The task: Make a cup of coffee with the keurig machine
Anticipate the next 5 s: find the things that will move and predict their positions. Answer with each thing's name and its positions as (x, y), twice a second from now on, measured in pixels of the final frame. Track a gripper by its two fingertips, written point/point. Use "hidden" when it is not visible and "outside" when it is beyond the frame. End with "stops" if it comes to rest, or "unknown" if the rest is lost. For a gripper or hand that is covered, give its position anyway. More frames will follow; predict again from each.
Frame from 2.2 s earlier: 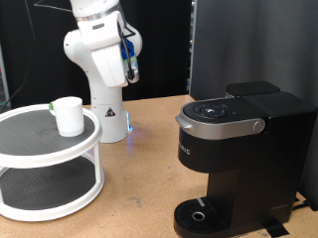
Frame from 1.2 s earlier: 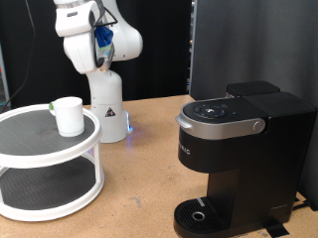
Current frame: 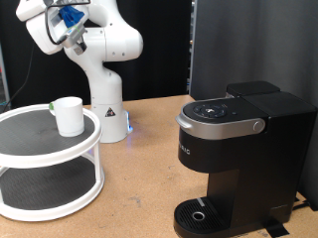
gripper: (90, 60)/(90, 60) (82, 53)/(82, 53) (68, 53)/(68, 53) (67, 52)/(67, 52) (61, 51)/(62, 51) (53, 55)/(53, 55) (47, 58)/(48, 58) (47, 59)/(47, 59) (44, 67)/(45, 67) (46, 74)/(46, 74) (54, 79)/(54, 79)

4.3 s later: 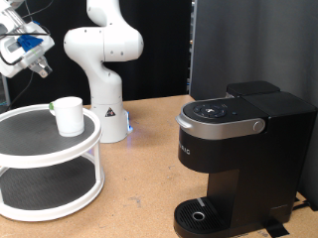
gripper: (44, 72)/(44, 72) (50, 77)/(50, 77) (57, 85)/(57, 84) (57, 88)/(58, 87) (49, 95)/(59, 86) (45, 103)/(61, 91) (44, 108)/(62, 96) (46, 114)/(66, 101) (48, 117)/(68, 104) (49, 118)/(67, 104) (52, 112)/(70, 97)

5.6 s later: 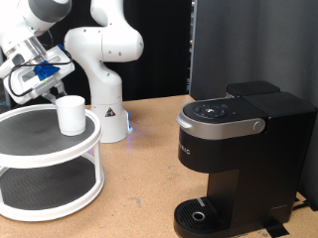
white mug with green tape on handle: (71, 115) (77, 106) (83, 98) (87, 82) (97, 81) (118, 88) (123, 90) (128, 93) (129, 95) (130, 115) (138, 139)
gripper: (54, 107)/(67, 96) (61, 102)/(63, 100) (62, 101)/(64, 100) (69, 82)/(70, 81) (71, 74)/(72, 73) (86, 74)/(88, 73) (107, 81)/(108, 80) (111, 82)/(112, 81) (111, 82)/(112, 81) (111, 88)/(113, 87) (116, 110)/(117, 109)

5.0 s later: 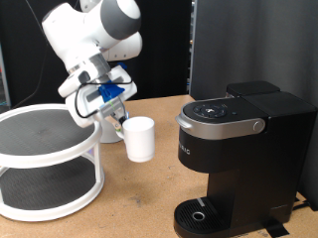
white mug with green tape on handle: (138, 139) (140, 152) (142, 166) (146, 174) (151, 176) (156, 179) (164, 182) (173, 184) (179, 190) (185, 193) (190, 192)
gripper: (116, 110)/(117, 109) (124, 132)/(126, 131) (128, 148)/(129, 146) (128, 158)/(130, 157) (131, 161)/(133, 160) (135, 160)/(137, 159) (142, 165)/(144, 164) (152, 168)/(153, 167) (159, 171)/(160, 170) (164, 176)/(166, 175) (169, 177)/(171, 176)

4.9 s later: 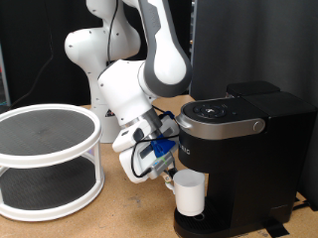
white mug with green tape on handle: (189, 192) (192, 192) (196, 203) stops
gripper: (169, 177)/(170, 176) (173, 177)/(174, 175) (175, 177)/(177, 175) (171, 183)/(179, 174) (167, 183)/(181, 165) (154, 166)/(167, 147) (151, 158)/(164, 139) (153, 140)/(166, 121) (156, 119)/(170, 101) (158, 90)/(172, 73) (157, 71)/(170, 55)

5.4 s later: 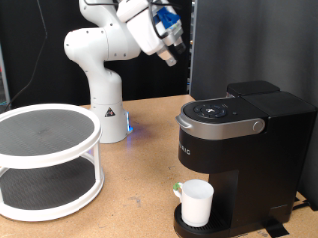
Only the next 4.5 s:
gripper: (162, 69)/(174, 55) (177, 65)/(185, 52) (184, 58)/(183, 52) (200, 51)/(199, 43) (207, 48)/(194, 45) (226, 47)/(207, 44) (228, 50)/(206, 46) (225, 48)/(201, 44) (226, 57)/(202, 52) (226, 78)/(203, 70)

